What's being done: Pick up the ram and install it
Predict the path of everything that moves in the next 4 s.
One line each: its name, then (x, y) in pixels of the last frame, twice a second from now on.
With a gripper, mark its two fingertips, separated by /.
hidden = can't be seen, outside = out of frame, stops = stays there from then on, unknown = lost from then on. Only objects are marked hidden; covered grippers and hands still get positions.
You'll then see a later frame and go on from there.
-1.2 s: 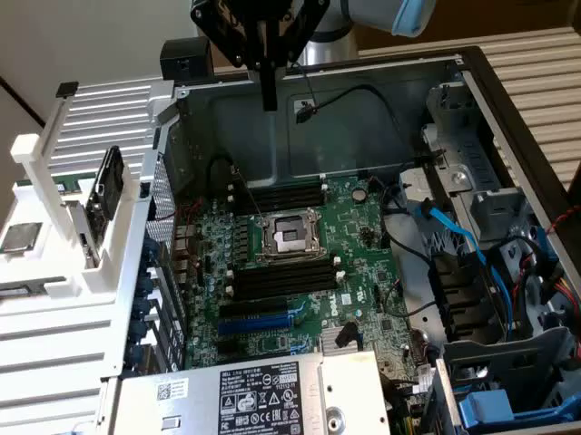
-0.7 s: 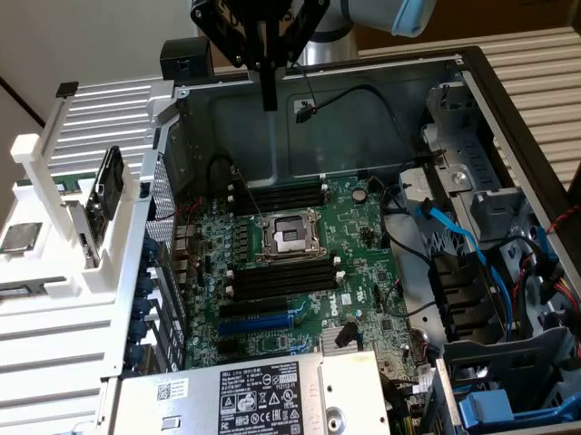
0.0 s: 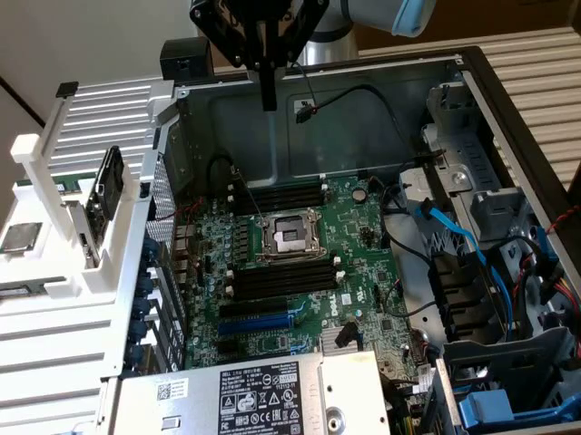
black robot gripper: (270, 111)/(270, 107) (258, 112)/(258, 109) (227, 115)/(228, 112) (200, 118)/(201, 114) (172, 120)/(174, 117) (143, 123)/(145, 120) (118, 126)/(121, 121) (95, 128)/(99, 122) (74, 130)/(78, 123)

